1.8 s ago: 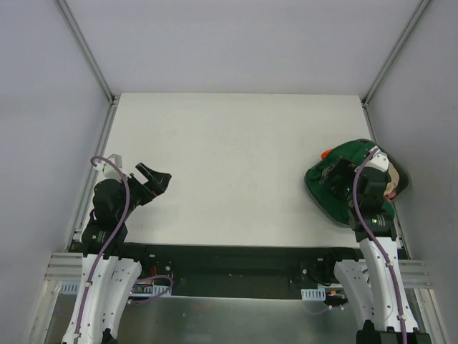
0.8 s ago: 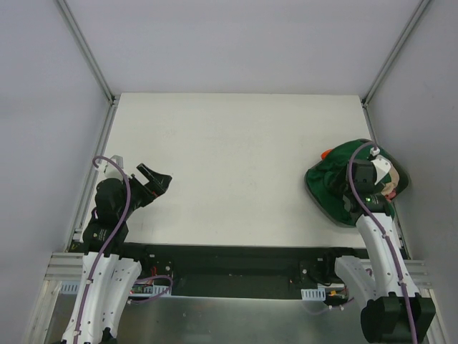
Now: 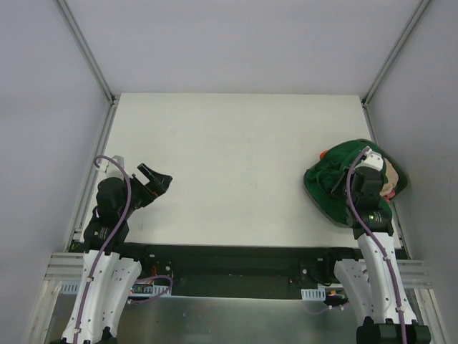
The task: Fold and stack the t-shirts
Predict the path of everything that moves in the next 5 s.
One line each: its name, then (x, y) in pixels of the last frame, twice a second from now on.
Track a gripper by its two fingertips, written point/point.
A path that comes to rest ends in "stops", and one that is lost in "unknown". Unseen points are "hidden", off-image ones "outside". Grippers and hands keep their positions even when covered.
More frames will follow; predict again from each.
green t-shirt: (347, 182) (346, 182) (313, 165) (219, 121) (213, 170) (213, 170) (213, 169) (213, 169) (213, 170) (212, 171) (198, 156)
robot's left gripper: (152, 188)/(170, 176) (150, 188)/(169, 176) (153, 189)/(171, 177) (153, 187)/(171, 176) (144, 192)/(162, 176) (150, 202)/(167, 184) (161, 196)/(175, 182) (175, 191)/(175, 190) (173, 191)/(174, 191) (161, 179)/(162, 179) (125, 129)/(126, 128)
robot's right gripper: (337, 180)/(337, 180) (335, 180)/(335, 180) (296, 136)/(296, 136) (229, 76)/(229, 76) (257, 154)/(278, 148) (254, 166)/(275, 156) (203, 161)/(222, 149) (202, 161)/(213, 156) (220, 164)/(220, 164) (243, 139)/(243, 139) (261, 98)/(261, 98)

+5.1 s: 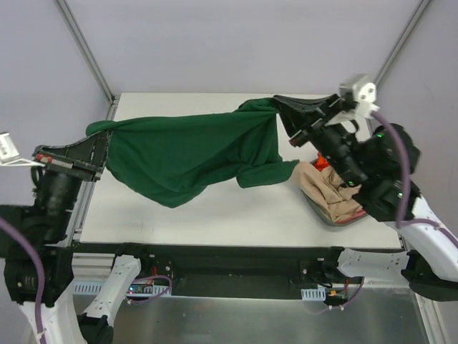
green t-shirt: (192, 148) (190, 159) (191, 148) (202, 168) (199, 179) (200, 170) (200, 167) (200, 167) (198, 174) (203, 173) (194, 178)
robot's left gripper: (108, 125)/(108, 125) (104, 90)/(104, 89) (103, 96)/(104, 96) (93, 108)/(94, 108) (117, 92)/(142, 78) (125, 130)/(150, 118) (141, 179)/(163, 167) (144, 205)/(164, 191) (140, 222)/(159, 204) (141, 202)/(161, 185) (142, 205)/(162, 188)
robot's right gripper: (274, 95)/(274, 95) (252, 85)/(252, 85) (266, 86)/(266, 86) (289, 93)/(289, 93) (243, 96)/(257, 91) (239, 133)/(262, 124) (243, 167)/(265, 161) (255, 145)/(275, 145) (254, 150)/(269, 150) (269, 150)/(269, 150) (242, 160)/(242, 160)

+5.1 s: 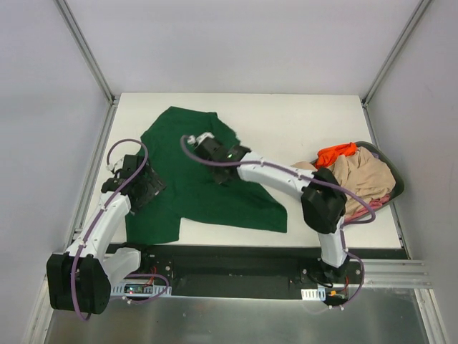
green t-shirt: (192, 179) (191, 179) (191, 179) (191, 179) (191, 179) (196, 177) (211, 169) stops
robot's left gripper: (141, 205)/(161, 188) (141, 208)/(161, 191) (143, 211)/(163, 195) (143, 213)/(163, 197) (142, 213)/(163, 197) (142, 214)/(162, 199) (143, 211)/(164, 196) (147, 202)/(168, 187) (151, 195)/(171, 180) (152, 198)/(172, 183) (151, 201)/(171, 186)
robot's right gripper: (222, 175)/(224, 173) (220, 184)/(238, 173) (209, 167)/(226, 159) (210, 167)/(216, 164) (214, 165)/(214, 165) (245, 142)/(245, 142) (289, 117)/(308, 111) (252, 135)/(274, 127) (250, 202)/(272, 196) (259, 216)/(282, 215) (266, 212)/(290, 210)

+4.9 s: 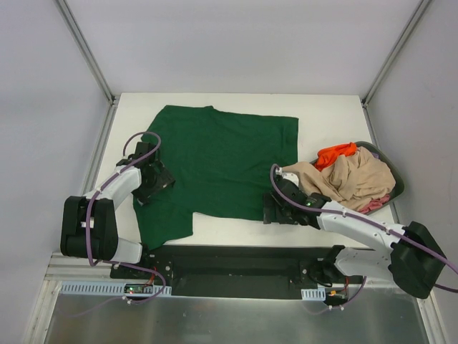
robot's left gripper: (151, 200)/(171, 186) (150, 201)/(171, 186) (150, 203)/(171, 188) (150, 199)/(170, 183) (151, 204)/(171, 189) (154, 188)/(173, 174) (147, 194)/(167, 177) (141, 240)/(154, 222) (142, 242)/(150, 229) (143, 238)/(150, 228) (144, 230)/(151, 218)
robot's right gripper: (266, 217)/(289, 216) (278, 180)/(301, 183) (281, 182)/(301, 188) (268, 197)/(289, 194) (262, 201)/(284, 197) (263, 184)/(285, 183) (262, 187)/(284, 184) (263, 192)/(285, 189) stops

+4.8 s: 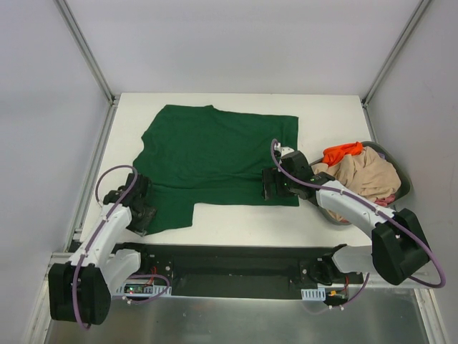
robot's left gripper: (144, 230)/(151, 219) (144, 237)/(151, 226) (146, 233)/(150, 226) (149, 226)/(149, 226) (144, 219)/(145, 219) (133, 223)/(133, 222) (132, 223)/(133, 222) (131, 223)/(132, 222) (131, 226)/(131, 226) stops
robot's right gripper: (263, 193)/(284, 189) (263, 194)/(284, 189) (263, 194)/(285, 189) (265, 193)/(286, 189) (262, 198)/(284, 192) (269, 219)/(292, 213) (270, 231)/(291, 224) (275, 231)/(291, 225) (285, 227)/(285, 227) (290, 229)/(290, 229) (282, 226)/(291, 223)

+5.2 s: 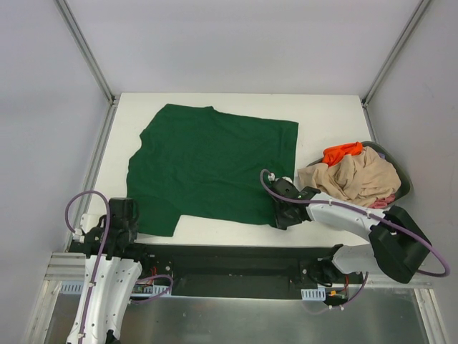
green t-shirt: (210, 171) (210, 173) (209, 177) (211, 176) (212, 167) (211, 163) (211, 161) stops
robot's left gripper: (132, 227)/(132, 227) (130, 228)/(130, 227) (127, 229)/(127, 229) (133, 207)/(133, 206) (135, 181)/(136, 180) (140, 160)/(140, 160) (147, 145)/(147, 144) (147, 138)/(163, 121) (149, 169)/(167, 153) (151, 177)/(168, 160) (151, 178)/(167, 161)
robot's right gripper: (280, 225)/(288, 223) (284, 228)/(284, 228) (282, 235)/(282, 235) (282, 224)/(282, 224) (281, 209)/(281, 209) (285, 198)/(285, 198) (285, 189)/(286, 189) (281, 180)/(295, 183) (257, 192)/(273, 190) (266, 173)/(283, 174) (252, 186)/(273, 182)

